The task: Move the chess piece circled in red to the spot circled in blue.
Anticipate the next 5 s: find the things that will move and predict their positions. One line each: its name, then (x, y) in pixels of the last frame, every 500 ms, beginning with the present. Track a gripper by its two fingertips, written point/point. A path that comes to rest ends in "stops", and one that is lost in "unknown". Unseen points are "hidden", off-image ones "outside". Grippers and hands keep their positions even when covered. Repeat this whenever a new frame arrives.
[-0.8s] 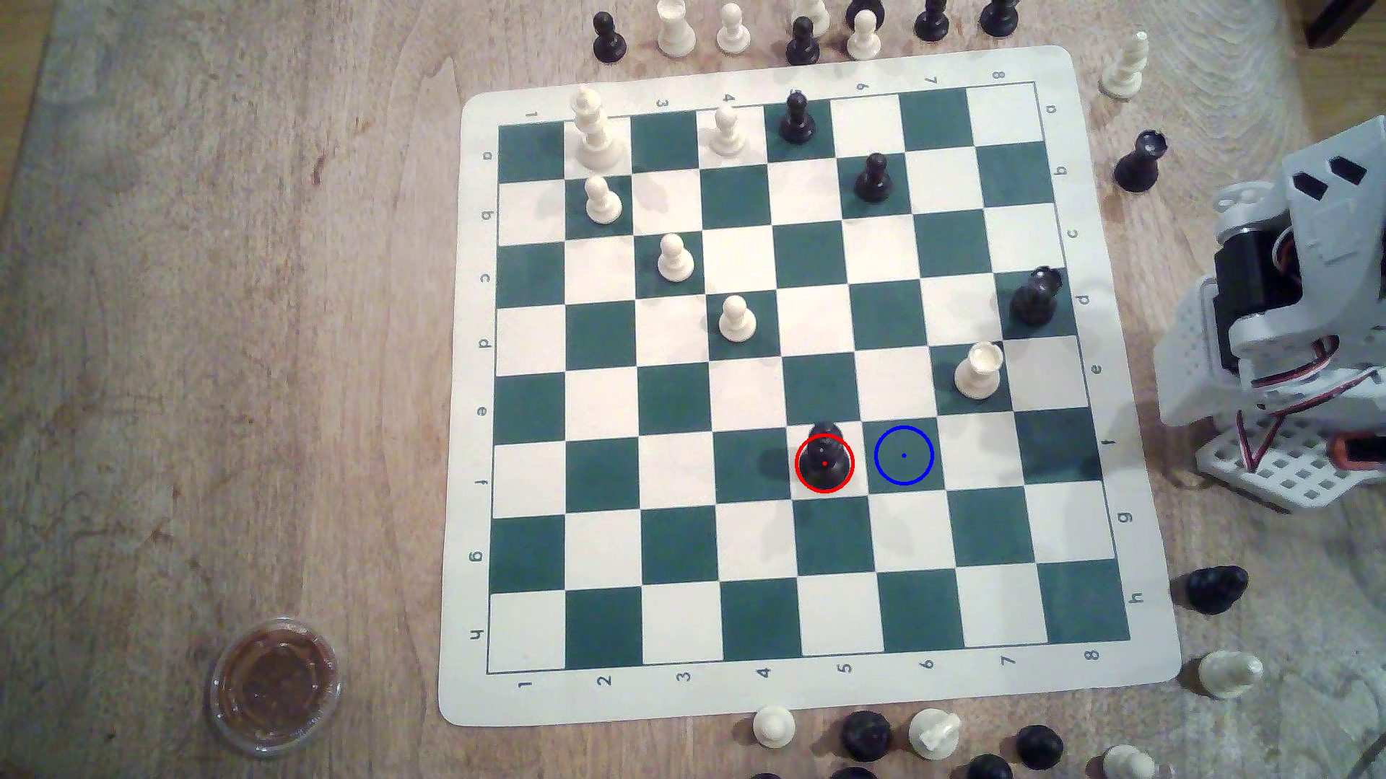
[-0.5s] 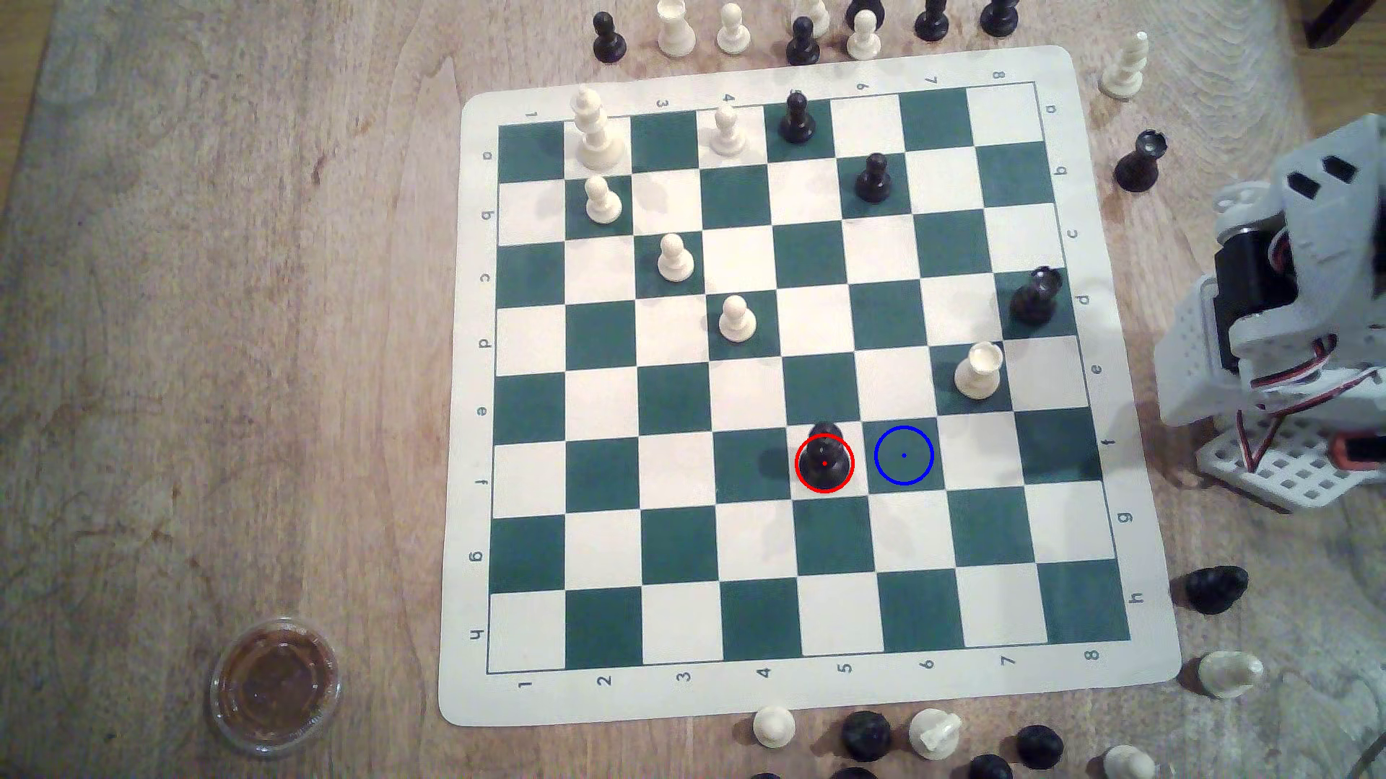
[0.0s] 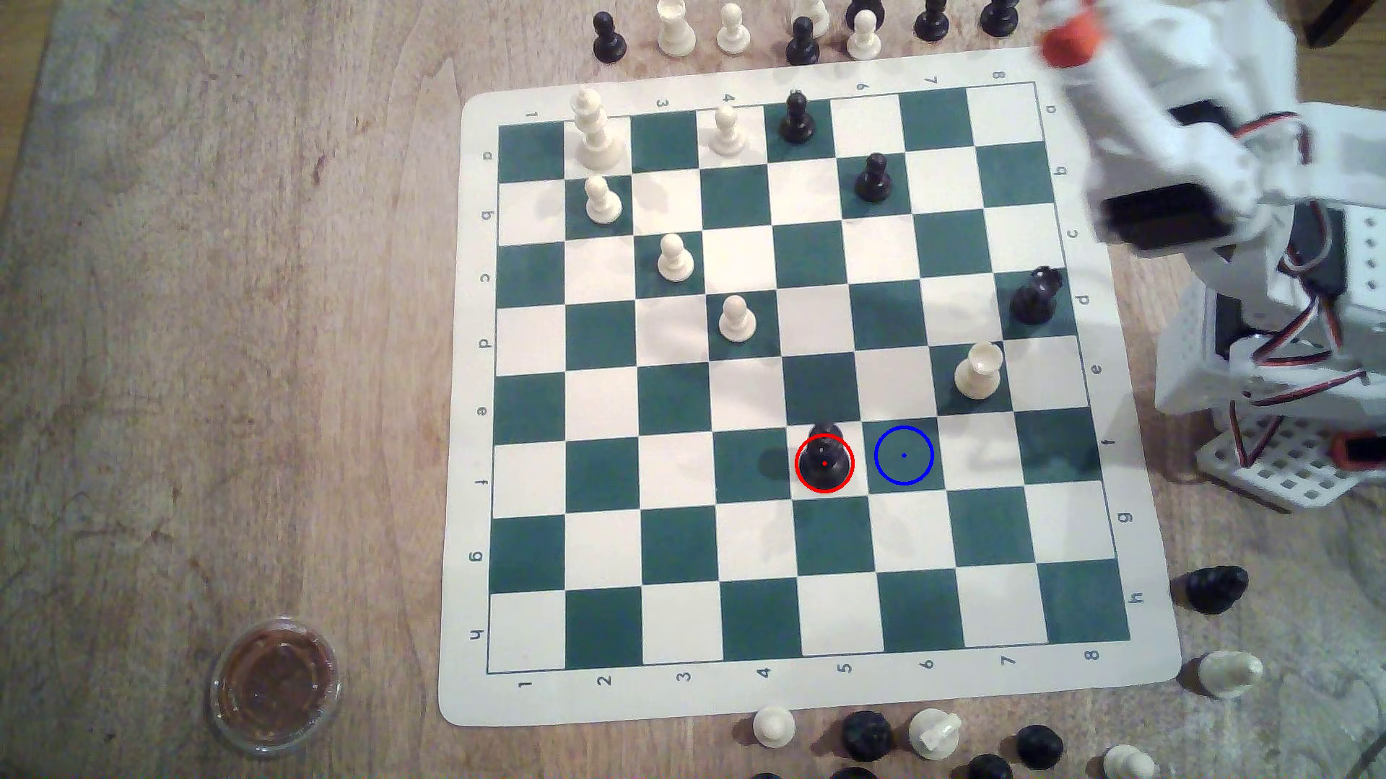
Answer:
gripper: (954, 50)/(954, 50) (832, 254)/(832, 254) (921, 418)/(914, 396) (939, 434)/(926, 389) (873, 435)/(861, 383) (841, 439)/(831, 389) (827, 455)/(817, 407) (833, 459)/(825, 424) (830, 461)/(823, 428) (829, 468)/(825, 451) (840, 447)/(836, 429)

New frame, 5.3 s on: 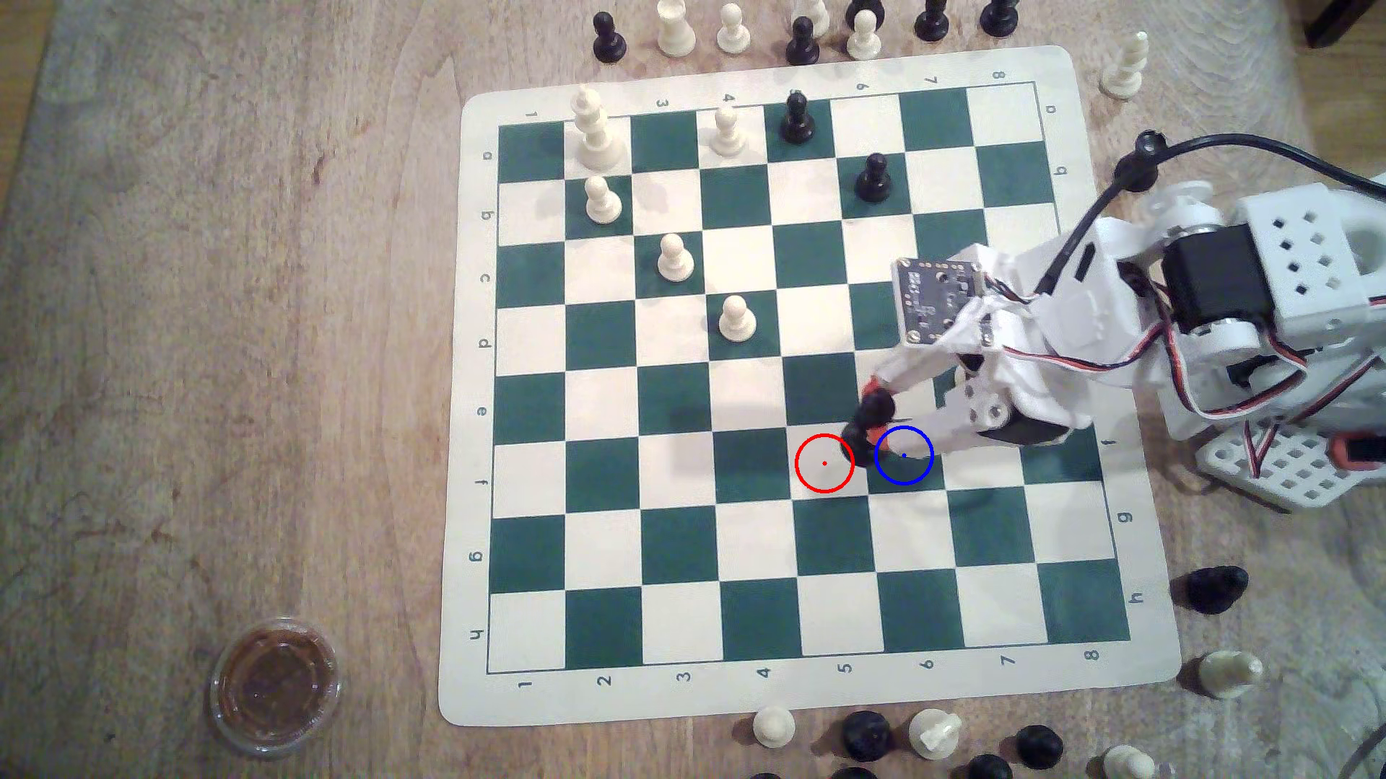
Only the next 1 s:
black chess king: (868, 428) (886, 437) (903, 446)
gripper: (879, 442)/(875, 426) (911, 457)/(907, 441) (919, 454)/(914, 438)

